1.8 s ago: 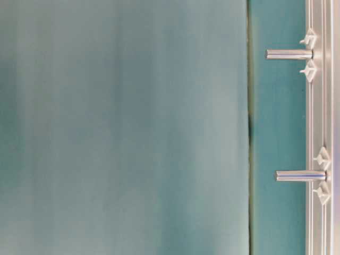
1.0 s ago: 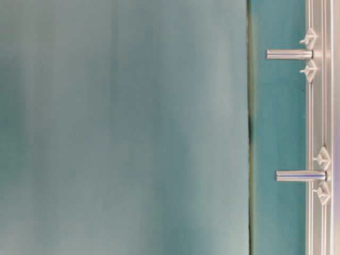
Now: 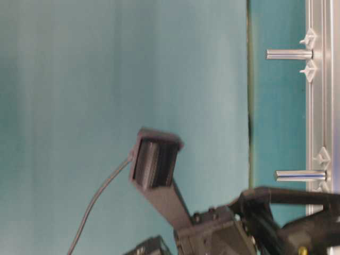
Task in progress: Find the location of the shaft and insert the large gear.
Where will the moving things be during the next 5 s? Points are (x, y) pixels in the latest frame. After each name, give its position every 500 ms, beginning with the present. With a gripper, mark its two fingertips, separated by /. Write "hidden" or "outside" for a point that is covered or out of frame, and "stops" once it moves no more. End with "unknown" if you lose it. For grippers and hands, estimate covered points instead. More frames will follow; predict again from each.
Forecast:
large blue gear: hidden hidden hidden hidden (339, 145) (272, 90) (264, 53) (274, 44) (269, 46) (268, 41) (274, 59)
robot's left gripper: outside outside outside outside (333, 136)/outside (217, 72)/(239, 71) (217, 43)/(240, 36) (231, 38)/(255, 30) (230, 47)/(255, 42) (232, 53)/(256, 47) (255, 73)/(281, 71)

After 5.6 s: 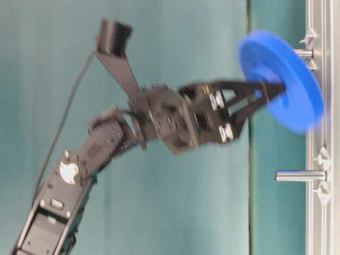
large blue gear: (282, 82) (274, 68) (267, 54) (267, 49) (268, 49) (268, 49) (267, 52) (267, 53) stops
robot's left gripper: (248, 72)/(273, 70) (237, 52)/(261, 47) (231, 43)/(255, 37) (231, 37)/(254, 30) (238, 45)/(261, 39) (241, 59)/(268, 54) (248, 75)/(274, 73) (247, 82)/(273, 81) (247, 81)/(273, 80) (234, 72)/(258, 69) (217, 60)/(238, 54)

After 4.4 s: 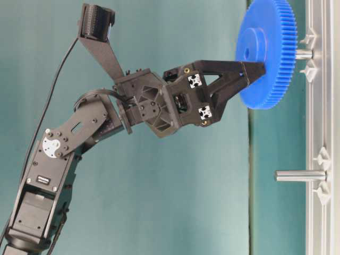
large blue gear: (266, 53) (264, 53) (302, 54) stops
robot's left gripper: (234, 72)/(258, 69) (225, 66)/(247, 61) (208, 55)/(228, 48) (208, 55)/(228, 48) (210, 55)/(229, 48) (196, 56)/(211, 42) (170, 76)/(177, 60) (146, 109)/(147, 101) (139, 156)/(135, 157) (136, 188)/(131, 198) (140, 190)/(135, 200)

